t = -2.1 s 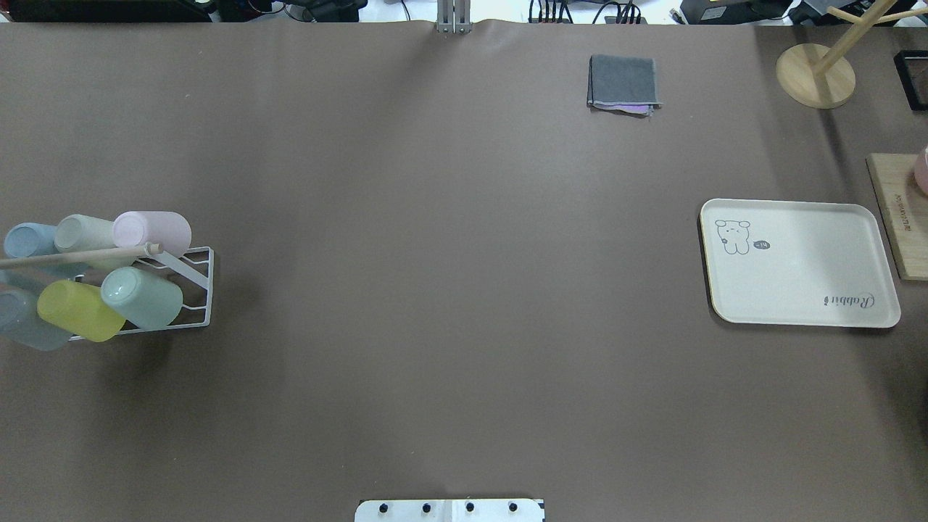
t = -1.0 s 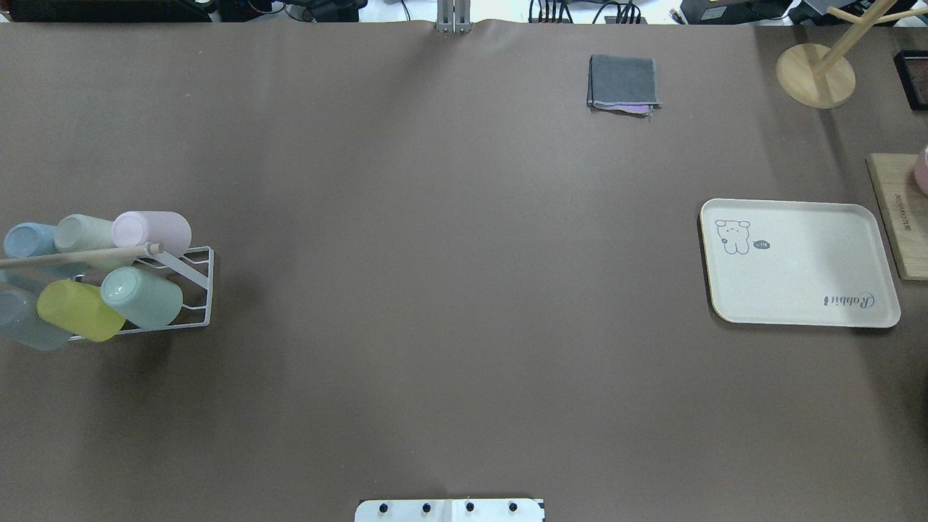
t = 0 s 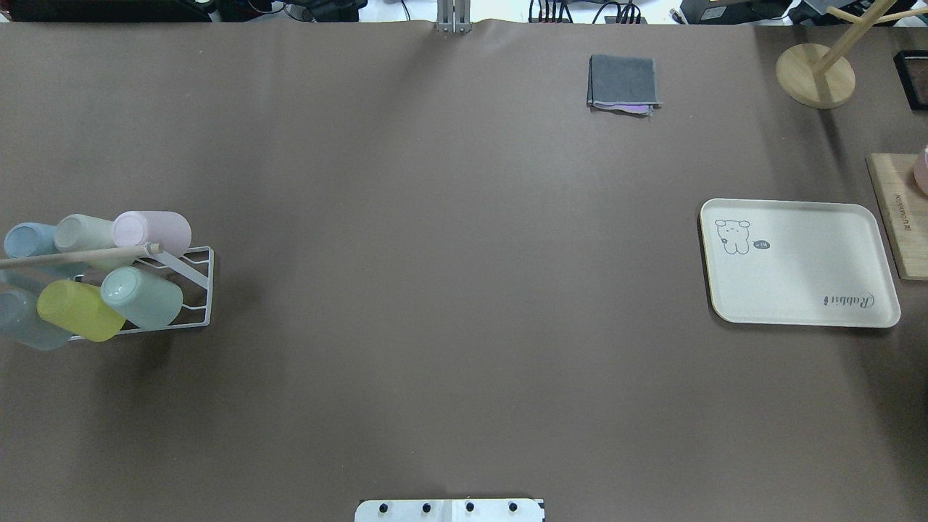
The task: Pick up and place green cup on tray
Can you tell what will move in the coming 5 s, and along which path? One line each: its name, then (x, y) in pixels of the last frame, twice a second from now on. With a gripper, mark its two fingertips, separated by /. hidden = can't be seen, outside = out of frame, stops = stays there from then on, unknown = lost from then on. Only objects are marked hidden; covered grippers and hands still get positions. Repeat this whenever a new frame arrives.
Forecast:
robot's left gripper: outside outside outside outside/(34, 232) (62, 225)/(105, 290) (109, 264)/(125, 334) (115, 296)/(95, 352) (144, 314)/(95, 350) (176, 325)/(120, 351) (175, 306)/(115, 326) (171, 292)/(109, 310)
robot's right gripper: outside (892, 221)/outside (879, 227)/outside (881, 239)/outside (878, 251)/(926, 252) (891, 271)/outside (881, 284)/(918, 286) (876, 293)/(910, 295) (885, 299)/(904, 300) (889, 302)/(906, 303) (893, 304)/(905, 305)

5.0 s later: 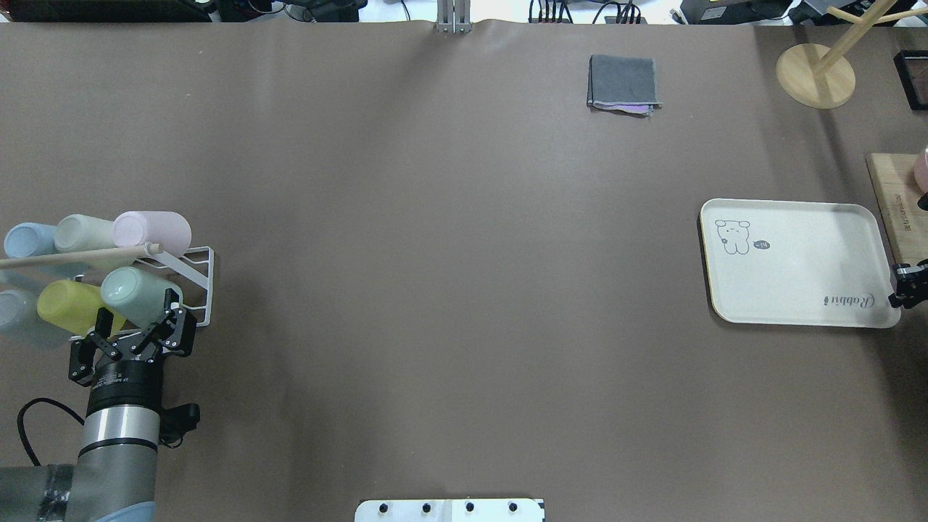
mint green cup: (142, 297) (140, 296) (138, 294) (136, 288) (134, 282) (120, 274) (96, 264) (89, 241) (91, 212) (131, 179) (228, 139)
white rabbit tray: (799, 262) (802, 263) (800, 263) (791, 260) (781, 257) (778, 244) (781, 225) (729, 212) (643, 204) (559, 211) (478, 240)
robot's left gripper: (171, 292)/(109, 310) (165, 284)/(103, 302) (183, 287)/(125, 305) (182, 282)/(128, 299) (172, 271)/(126, 285) (156, 263)/(110, 275) (137, 253)/(89, 266) (115, 226)/(66, 242) (115, 187)/(80, 210) (157, 150)/(143, 184) (252, 83)/(249, 127)
robot's right gripper: (893, 304)/(905, 305) (895, 306)/(906, 307) (897, 307)/(904, 307) (898, 307)/(901, 307) (882, 304)/(885, 304) (878, 289)/(881, 290) (889, 269)/(892, 270) (869, 242)/(872, 242) (769, 225)/(771, 226) (648, 247)/(651, 247) (552, 279)/(554, 279)

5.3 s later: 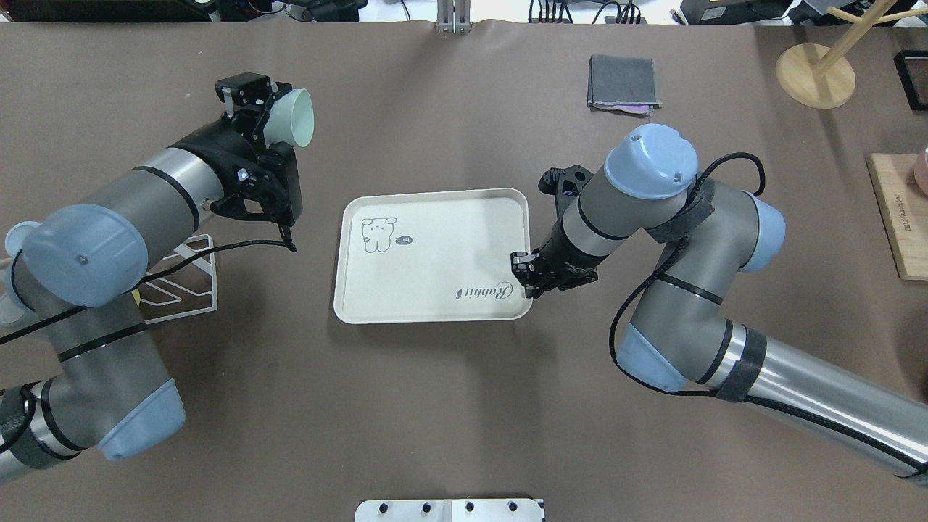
mint green cup: (281, 117) (339, 147) (393, 174) (444, 199) (435, 209) (422, 215) (421, 215) (420, 215) (422, 213) (427, 214) (428, 220)
white rabbit tray: (434, 257) (418, 258) (407, 260) stops
robot's left gripper: (288, 92)/(295, 138) (357, 133)/(371, 180) (395, 148)/(412, 195) (445, 179)/(467, 222) (431, 197)/(453, 231) (421, 202)/(443, 233) (420, 207)/(442, 235) (421, 206)/(444, 233) (417, 204)/(441, 230) (425, 203)/(448, 229) (425, 210)/(448, 236)
robot's right gripper: (527, 293)/(530, 294) (496, 298)/(501, 299) (500, 269)/(535, 277) (572, 231)/(620, 241) (638, 202)/(686, 208) (747, 200)/(794, 202) (852, 214)/(903, 212) outside outside outside outside

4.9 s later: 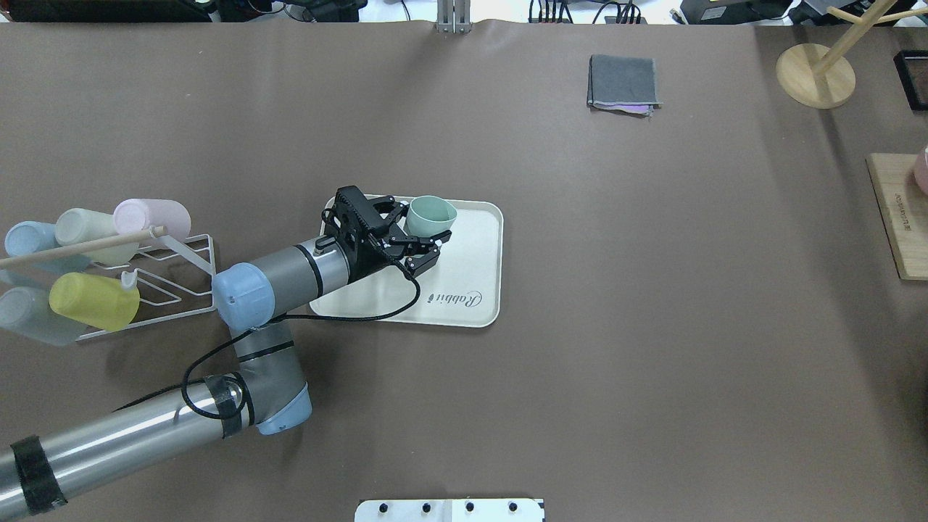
robot's left gripper: (425, 208)/(449, 234) (424, 212)/(447, 239) (421, 209)/(447, 240) (419, 208)/(447, 242) (419, 209)/(446, 242) (419, 211)/(444, 242) (413, 208)/(444, 247) (426, 191)/(459, 233) (420, 87)/(466, 130) outside/(330, 6) outside/(58, 18)

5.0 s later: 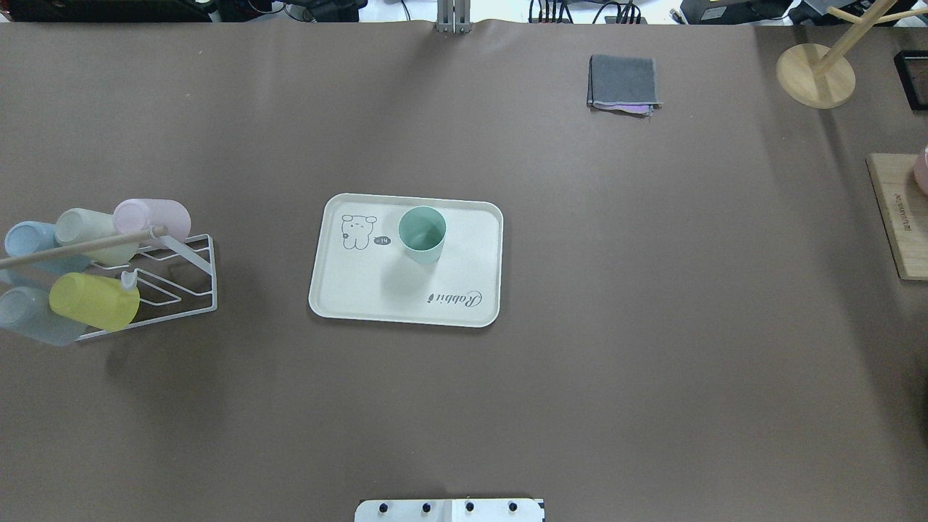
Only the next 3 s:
robot's left gripper: outside/(61, 18) outside outside outside stops

